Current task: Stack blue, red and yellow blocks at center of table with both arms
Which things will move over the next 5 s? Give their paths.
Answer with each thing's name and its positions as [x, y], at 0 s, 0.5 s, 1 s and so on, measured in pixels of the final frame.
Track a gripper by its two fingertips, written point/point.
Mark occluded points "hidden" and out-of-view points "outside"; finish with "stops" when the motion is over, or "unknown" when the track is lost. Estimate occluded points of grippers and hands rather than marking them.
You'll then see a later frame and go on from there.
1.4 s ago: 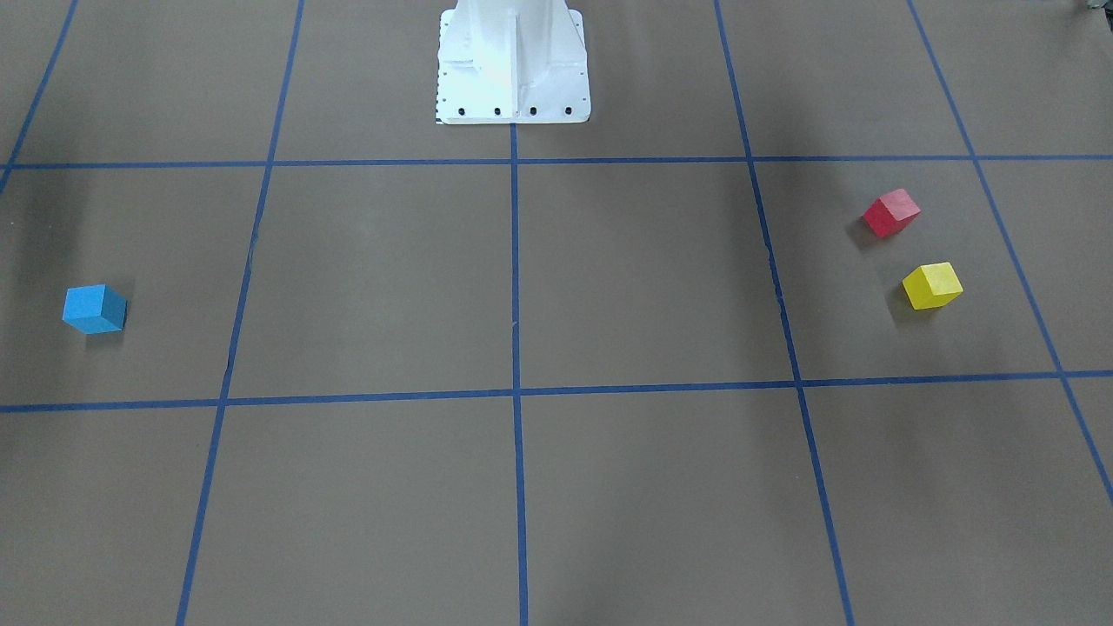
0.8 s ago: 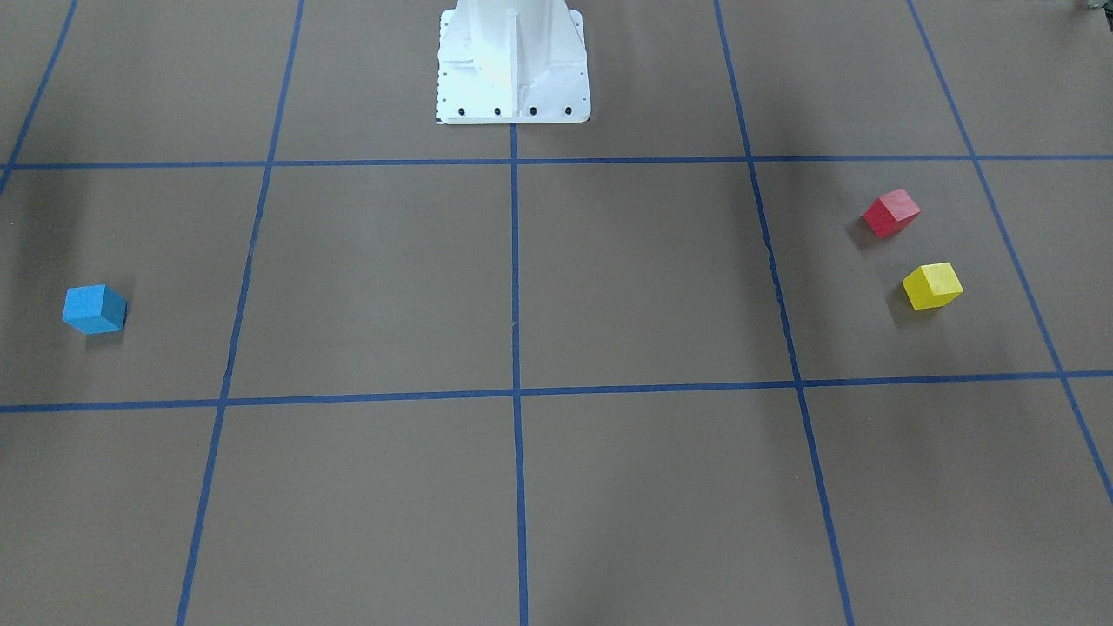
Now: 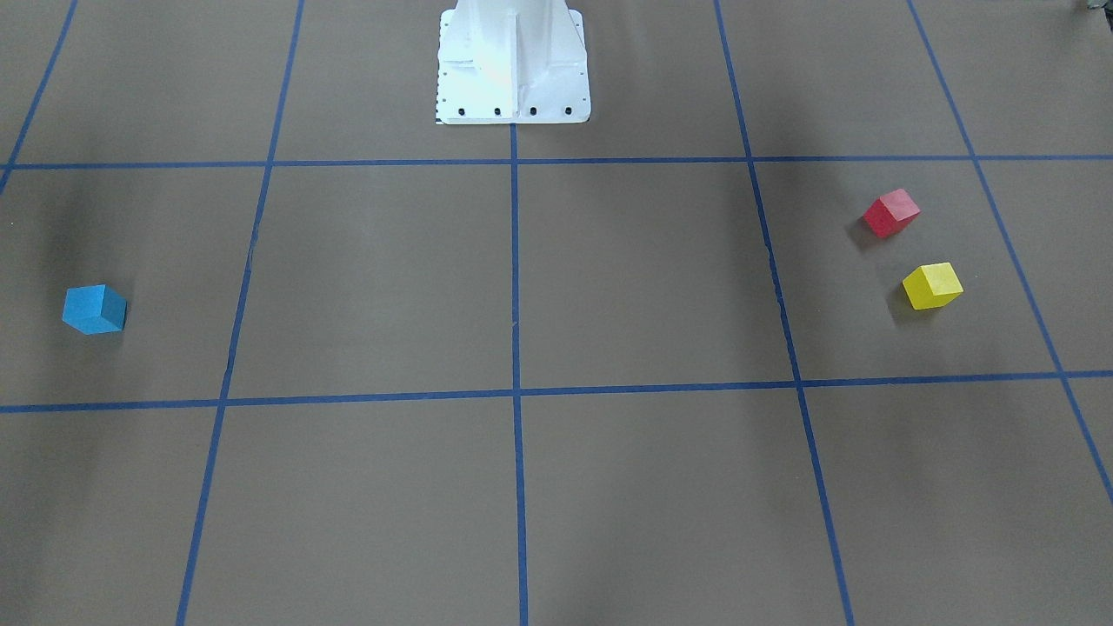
blue block: [94, 309] [94, 309] [94, 309] [94, 309] [94, 309] [96, 311] [149, 313] [266, 317] [451, 327] [492, 334] [511, 333]
robot's right gripper: outside [100, 309]/[29, 322] [105, 302]/[37, 316] [104, 305]/[37, 319] [122, 311]/[55, 325] [119, 316]/[59, 328] [124, 316]/[87, 324] [287, 323]/[246, 333] [470, 333]/[432, 339] [520, 340]/[484, 344] [539, 334]/[499, 337]

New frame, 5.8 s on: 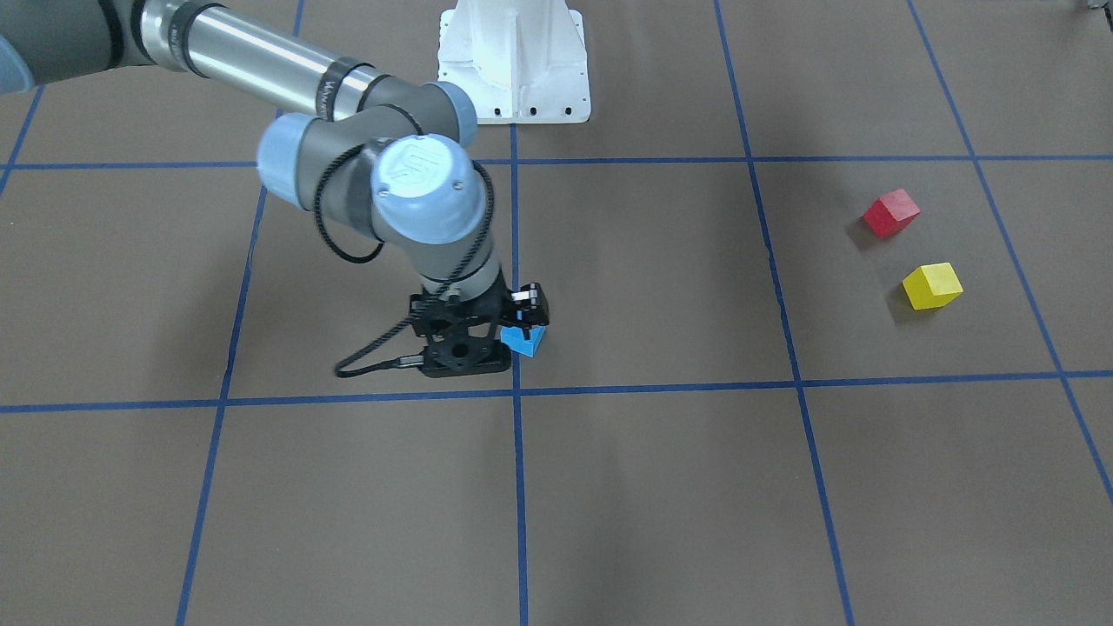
red block: [890, 214] [890, 214] [890, 214] [890, 214] [890, 214] [890, 214] [890, 204] [882, 185] [761, 201] [631, 246] [538, 283]
robot's left gripper: outside [1042, 196]/[993, 201] [955, 210]/[908, 221] [933, 210]/[886, 221] [926, 208]/[877, 219] [921, 210]/[874, 221] [909, 214]/[876, 222] [904, 186]/[872, 191] [792, 203]/[753, 205] [633, 226]/[593, 223] [543, 303]/[505, 294]
robot's right gripper: [496, 335]/[426, 343] [335, 344]/[260, 358] [279, 341]/[202, 359] [275, 345]/[198, 361] [273, 346]/[197, 363] [272, 348]/[196, 364] [270, 347]/[194, 363] [263, 347]/[187, 363] [187, 353]/[107, 370] [86, 353]/[3, 370] [32, 348]/outside

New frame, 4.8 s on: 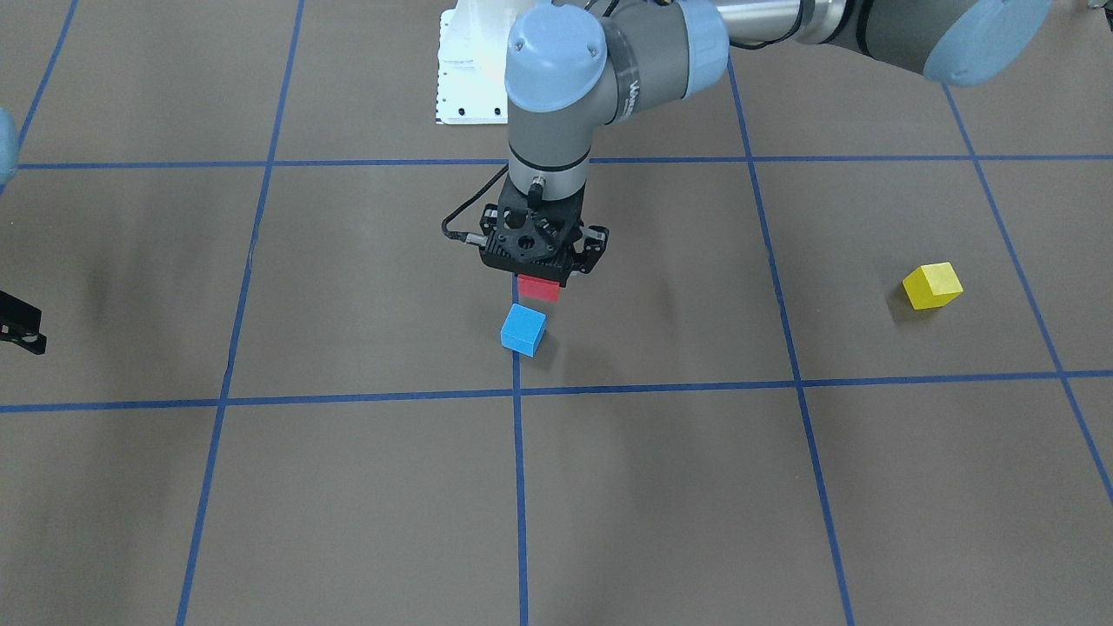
red block: [541, 278] [532, 294] [524, 310] stops
robot's left gripper: [562, 282]/[523, 273] [527, 326]/[491, 314] [532, 333]/[496, 320] [537, 333]/[502, 320] [540, 330]/[505, 318] [550, 329]/[488, 310] [622, 312]/[551, 293] [940, 262]/[864, 252] [1015, 253]/[951, 264] [977, 284]/[919, 295] [981, 287]/[921, 294]

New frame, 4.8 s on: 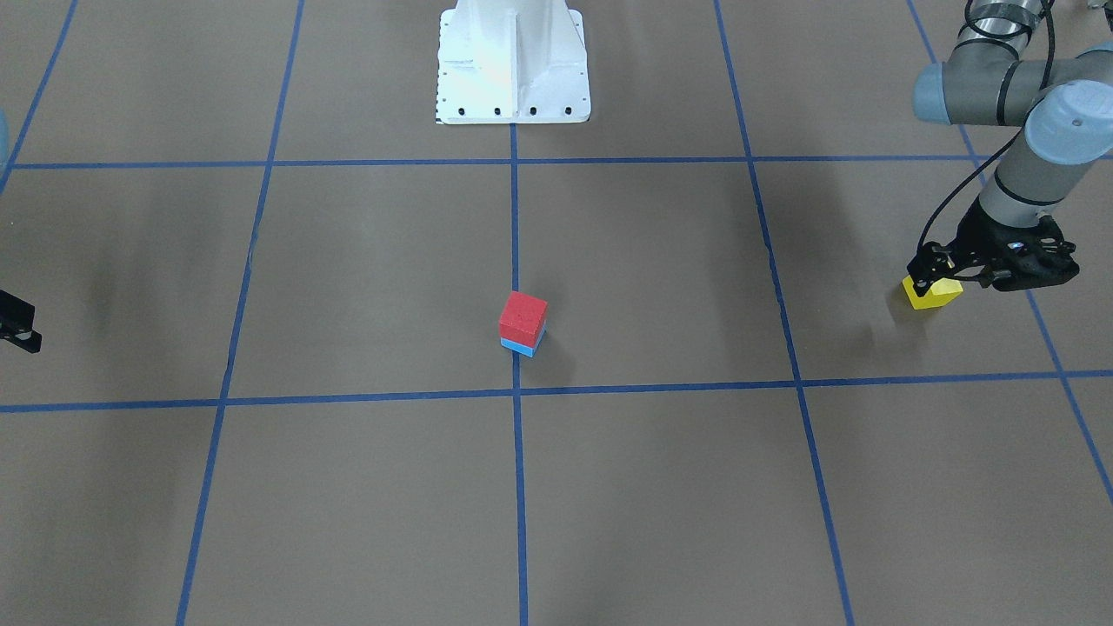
yellow block: [932, 285] [932, 285] [931, 285] [921, 275] [856, 268] [717, 281] [579, 294] [526, 301] stops
robot's left gripper: [980, 286]/[920, 294] [977, 290]/[919, 297] [960, 292]/[905, 296] [935, 286]/[902, 288] [842, 268]/[802, 269] [630, 254]/[589, 247] [552, 302]/[513, 292] [544, 323]/[506, 312] [541, 321]/[503, 309] [553, 322]/[487, 302] [742, 298]/[666, 275]
robot's right gripper: [35, 347]/outside [35, 347]/outside [35, 346]/outside [34, 346]/outside [27, 347]/outside [23, 346]/outside [22, 347]/outside [22, 347]/outside [22, 347]/outside [22, 347]/outside [10, 348]/outside

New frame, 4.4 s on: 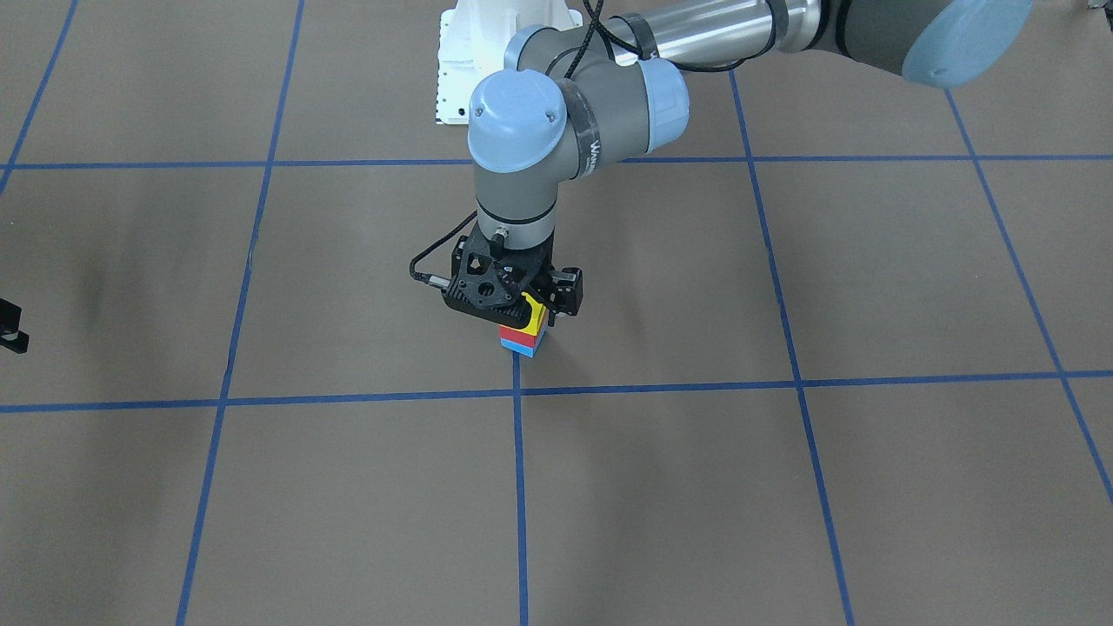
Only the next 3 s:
robot's left gripper: [551, 322]/[485, 302] [696, 304]/[620, 281] [1064, 257]/[985, 243] outside outside stops
robot's right gripper: [22, 347]/outside [12, 348]/outside outside outside outside outside outside

